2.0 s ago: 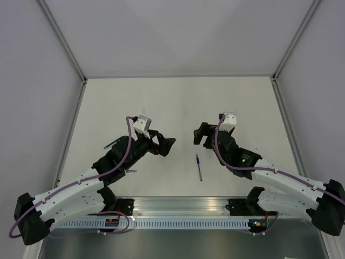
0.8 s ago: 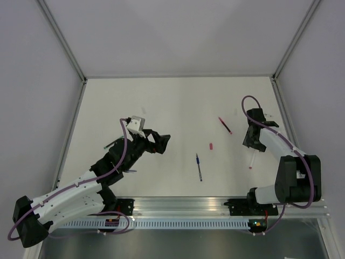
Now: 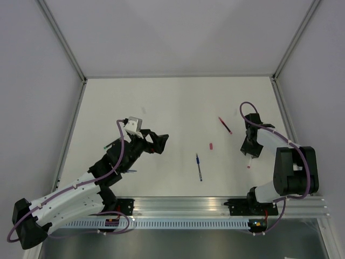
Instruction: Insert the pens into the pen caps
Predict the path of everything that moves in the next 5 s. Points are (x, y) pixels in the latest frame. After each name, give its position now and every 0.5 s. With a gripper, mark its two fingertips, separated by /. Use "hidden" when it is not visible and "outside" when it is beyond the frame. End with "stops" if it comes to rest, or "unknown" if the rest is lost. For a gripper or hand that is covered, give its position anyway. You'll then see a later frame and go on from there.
white marker with pink tip: (251, 158) (246, 156) (231, 145) (203, 137) (194, 144) (185, 148) (185, 148) (183, 145) (167, 134) (161, 131) (158, 130)
robot's left gripper: (151, 129)/(167, 134) (152, 129)/(168, 135) (172, 140)/(183, 150) (187, 148)/(193, 160) (190, 149)/(195, 160) (191, 153)/(192, 157) (191, 155)/(191, 155) (188, 151)/(189, 151) (171, 136)/(171, 136) (167, 134)/(167, 134) (164, 133)/(165, 133)
robot's right gripper: (246, 155)/(253, 157) (247, 155)/(247, 155) (234, 138)/(235, 138) (204, 135)/(204, 135) (189, 145)/(189, 144) (185, 147)/(185, 147) (185, 146)/(185, 146) (198, 128)/(210, 124) (210, 134)/(218, 133) (220, 143)/(220, 143) (215, 146)/(215, 146)

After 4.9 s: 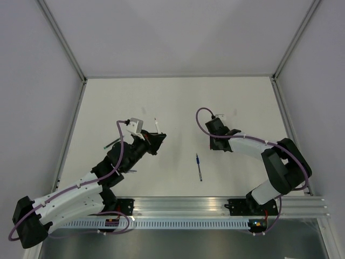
white marker with pink tip: (158, 130) (157, 130) (157, 130) (157, 130) (156, 129) (150, 129) (144, 129) (140, 130) stops
robot's left gripper: (164, 133)/(165, 133) (163, 133)/(164, 133) (164, 133)/(164, 133) (163, 132)/(163, 133) (163, 132)/(163, 132) (162, 132)/(162, 133) (152, 131)/(152, 131) (148, 131)/(148, 131) stops
robot's right gripper: (216, 146)/(216, 146) (207, 147)/(207, 147) (208, 148)/(208, 148) (207, 149)/(207, 149) (199, 152)/(199, 152) (190, 136)/(196, 133) (202, 144)/(204, 133) (204, 145)/(204, 134) (203, 152)/(202, 142) (201, 146)/(201, 143) (202, 145)/(203, 140)

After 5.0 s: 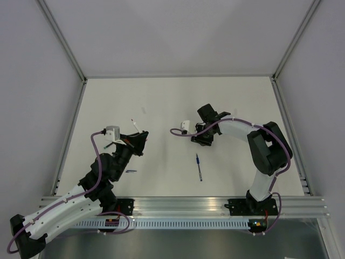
white marker with pink tip: (139, 129) (139, 129) (152, 134) (170, 143) (177, 142) (180, 147) (182, 154) (182, 152) (180, 150) stops
pink marker cap: hidden hidden hidden (198, 99) (198, 107) (185, 117) (183, 131) (182, 130) stops
robot's left gripper: (146, 131)/(147, 131) (146, 131)/(147, 131) (152, 132)/(152, 132) (176, 147)/(177, 147) (183, 147)/(183, 148) (185, 152)/(185, 152) (188, 162)/(188, 162) (187, 158)/(187, 158) (186, 155)/(186, 156) stops
robot's right gripper: (202, 145)/(203, 140) (203, 145)/(203, 141) (203, 143)/(203, 143) (199, 97)/(199, 96) (199, 106)/(200, 105) (184, 116)/(185, 116) (182, 130)/(182, 130) (185, 131)/(185, 130) (173, 119)/(173, 119) (181, 124)/(182, 124) (179, 127)/(180, 127)

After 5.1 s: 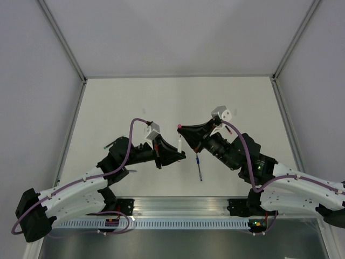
white marker with pink tip: (180, 148) (180, 148) (180, 148) (180, 149) (181, 149) (180, 148) (178, 147) (176, 152) (176, 152) (176, 155) (176, 158)
pink marker cap: (180, 129) (179, 131) (179, 132) (181, 131) (181, 130) (180, 132) (178, 134) (176, 139) (176, 140) (176, 144) (177, 147)
robot's left gripper: (186, 154)/(186, 154) (186, 154)/(186, 155) (186, 154)/(186, 155) (186, 154)/(186, 155) (186, 155)/(187, 155) (186, 153)/(186, 153) (184, 152)/(184, 152) (180, 156)/(180, 157) (182, 157)/(182, 157) (183, 161)/(183, 161) (183, 164)/(183, 165)
robot's right gripper: (179, 128)/(180, 127) (179, 130)/(179, 129) (179, 130)/(180, 130) (181, 129)/(182, 128) (181, 129)/(182, 128) (180, 129)/(181, 129) (177, 133)/(178, 132) (175, 138)/(176, 137) (174, 145)/(179, 138) (172, 148)/(181, 130) (169, 147)/(174, 135)

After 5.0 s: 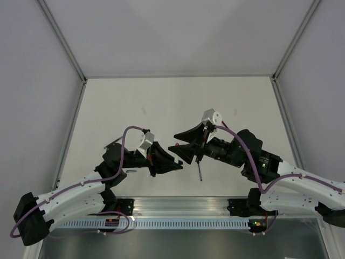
white marker with pink tip: (176, 159) (176, 159) (177, 162) (178, 163) (179, 164) (181, 164) (182, 161) (183, 159) stops
pink marker cap: (177, 147) (177, 148) (177, 151) (179, 153) (182, 153) (185, 154) (187, 152) (188, 149) (190, 150) (193, 150) (191, 148)
robot's right gripper: (169, 147)/(174, 136) (170, 144)/(172, 139) (170, 145)/(170, 145) (175, 143)/(175, 143) (180, 146)/(180, 146) (180, 149)/(180, 149) (182, 147)/(182, 147) (183, 142)/(183, 142) (184, 145)/(184, 145) (189, 145)/(189, 145) (186, 142)/(186, 142)

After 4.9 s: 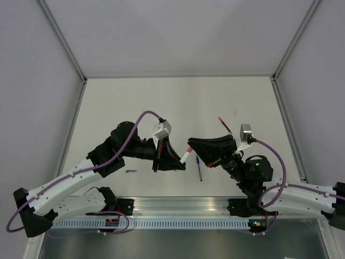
white marker with pink tip: (184, 158) (183, 158) (178, 160) (193, 153) (207, 162) (210, 165) stops
pink marker cap: (191, 148) (189, 147) hidden (196, 139) (205, 150) (208, 155) hidden hidden hidden hidden hidden
robot's left gripper: (186, 163)/(186, 164) (186, 162)/(186, 163) (184, 157)/(185, 160) (176, 141)/(186, 154) (157, 143)/(173, 149) (150, 139)/(167, 143) (139, 136)/(156, 135) (127, 144)/(140, 136) (121, 163)/(131, 150) (116, 172)/(124, 156) (122, 183)/(126, 170)
robot's right gripper: (186, 142)/(186, 142) (185, 141)/(185, 141) (182, 137)/(182, 137) (189, 132)/(189, 132) (206, 147)/(206, 147) (204, 144)/(211, 144) (202, 149)/(206, 148) (197, 159)/(202, 158) (197, 167)/(201, 165) (196, 163)/(196, 163) (195, 163)/(195, 163)

